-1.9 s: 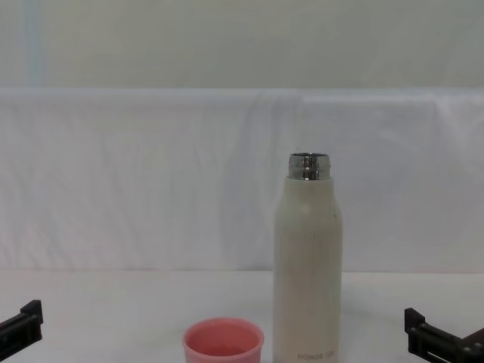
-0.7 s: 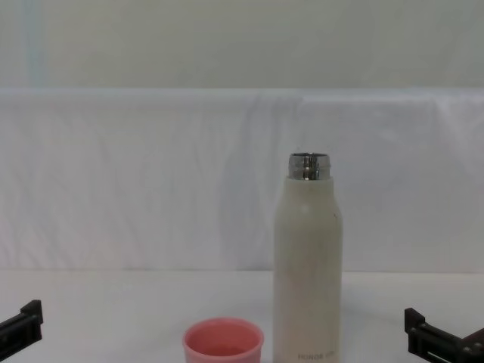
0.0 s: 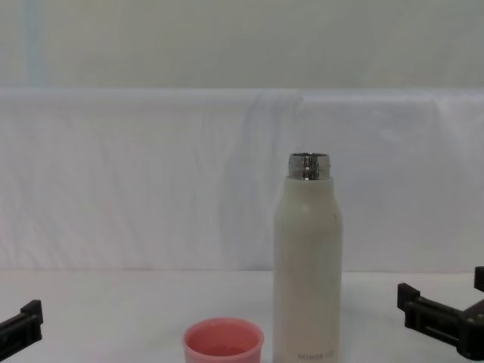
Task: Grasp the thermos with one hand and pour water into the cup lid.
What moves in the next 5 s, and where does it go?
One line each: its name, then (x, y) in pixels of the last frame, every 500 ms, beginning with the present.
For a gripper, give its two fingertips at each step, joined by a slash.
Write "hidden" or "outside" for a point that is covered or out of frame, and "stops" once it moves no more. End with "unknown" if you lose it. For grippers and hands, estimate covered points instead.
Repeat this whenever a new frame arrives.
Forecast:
robot's right gripper: (400, 284)/(474, 272) (373, 274)/(438, 264) (348, 266)/(408, 257) (327, 263)/(384, 253) (314, 258)/(369, 249) (302, 255)/(357, 245) (295, 255)/(350, 244) (288, 255)/(342, 243) (286, 252)/(340, 241) (283, 249)/(337, 238) (277, 246)/(330, 236)

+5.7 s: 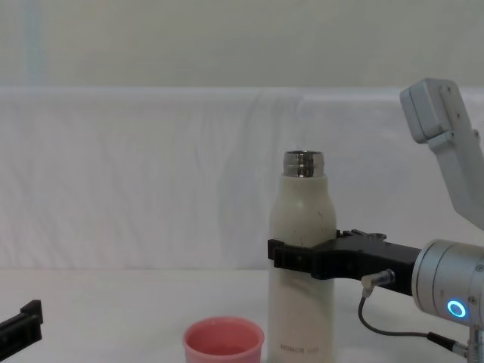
cream thermos bottle: (302, 265) (302, 265) (301, 265) (303, 263) (318, 253) (347, 250) (356, 264) (349, 275) (345, 283) (347, 287) (338, 284)
robot's right gripper: (269, 243)/(321, 234) (264, 239)/(316, 232) (265, 239)/(316, 232) (265, 240)/(316, 232) (279, 220)/(330, 209) (306, 228)/(358, 202) (301, 260)/(346, 215) (300, 284)/(335, 227) (301, 307)/(324, 241) (307, 314)/(326, 245) (298, 311)/(312, 240)

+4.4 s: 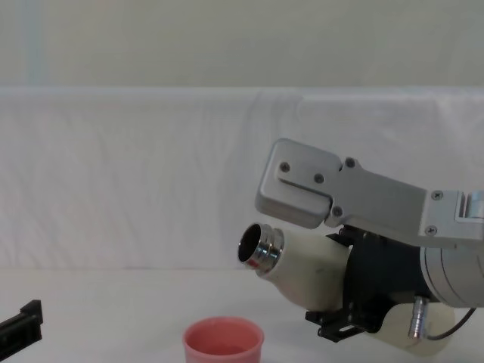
cream thermos bottle: (349, 288) (339, 284) (335, 288) (337, 287) (341, 286) (341, 284) (343, 280) (340, 275) stops
robot's right gripper: (306, 313)/(326, 245) (300, 311)/(316, 240) (299, 317)/(309, 243) (303, 323)/(309, 248) (310, 324)/(311, 250) (311, 322)/(311, 248) (313, 318)/(311, 244) (311, 313)/(307, 238) stops

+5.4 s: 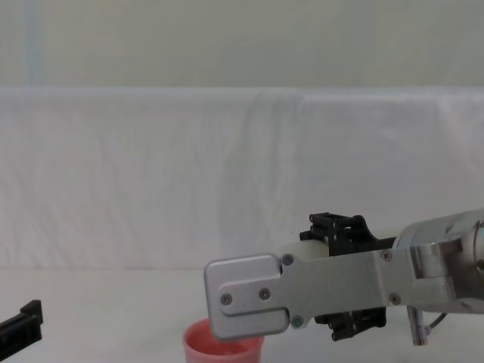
cream thermos bottle: (338, 273) (338, 273) (339, 273) (338, 274) (339, 276) (339, 271) (354, 255) (372, 237) (390, 224) (379, 220) (356, 226)
robot's right gripper: (314, 313)/(304, 238) (316, 313)/(305, 239) (315, 313)/(304, 238) (316, 315)/(304, 240) (318, 316)/(306, 242) (314, 312)/(306, 238) (308, 291)/(314, 215) (322, 252)/(357, 186) (341, 218)/(394, 176) (335, 202)/(391, 178) (316, 197)/(369, 185)

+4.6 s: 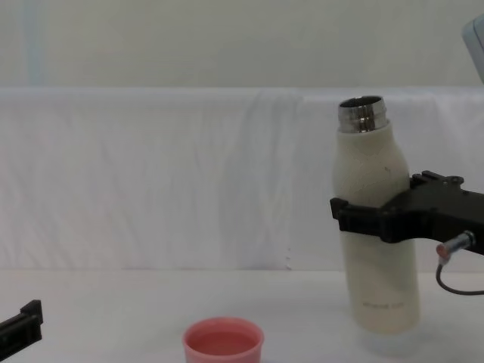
cream thermos bottle: (376, 219) (351, 227) (327, 236) (306, 244) (303, 252) (300, 260) (297, 263) stops
robot's right gripper: (333, 200)/(389, 178) (309, 198)/(362, 187) (284, 206)/(335, 200) (273, 211)/(324, 207) (270, 221)/(320, 215) (265, 231)/(315, 225) (262, 235)/(313, 229) stops

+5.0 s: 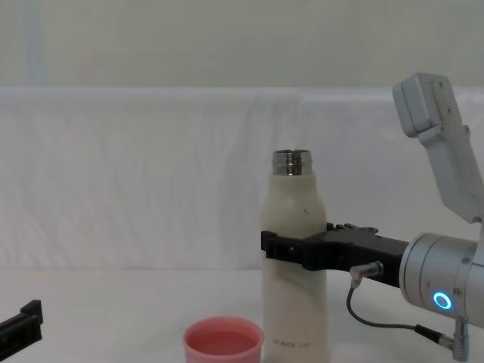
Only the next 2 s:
robot's right gripper: (262, 234)/(315, 227) (272, 238)/(326, 231) (284, 242)/(339, 232) (295, 263)/(356, 250) (284, 296)/(348, 280)

